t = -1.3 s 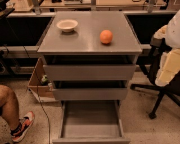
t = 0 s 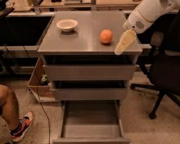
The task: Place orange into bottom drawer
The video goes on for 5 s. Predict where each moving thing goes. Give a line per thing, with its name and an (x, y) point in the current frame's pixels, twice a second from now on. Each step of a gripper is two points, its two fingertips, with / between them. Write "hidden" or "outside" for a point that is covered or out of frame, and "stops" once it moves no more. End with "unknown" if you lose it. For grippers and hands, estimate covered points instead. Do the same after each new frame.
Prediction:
orange: (106, 37) (106, 37) (106, 37) (106, 37) (106, 37) (110, 43) (117, 61) (123, 86) (123, 105) (118, 107) (104, 114)
robot gripper: (118, 54)/(117, 50) (109, 48)/(110, 43) (104, 45)/(106, 40) (102, 42)/(103, 37) (102, 41)/(103, 35) (106, 48)/(108, 40) (114, 68)/(114, 57) (122, 95)/(119, 82) (123, 113)/(119, 100) (119, 115)/(115, 103) (104, 121)/(101, 110)

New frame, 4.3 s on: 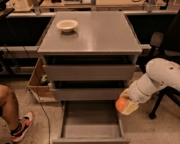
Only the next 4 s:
orange: (123, 105) (109, 112) (102, 115) (97, 116) (93, 117) (94, 116) (91, 122) (90, 124) (90, 125)
robot gripper: (123, 113)/(119, 100) (109, 119)/(106, 107) (101, 122)/(99, 111) (96, 123)/(95, 112) (92, 123)/(91, 113) (92, 122)/(94, 111) (90, 127)/(92, 117) (89, 130)/(91, 119) (88, 130)/(90, 120)

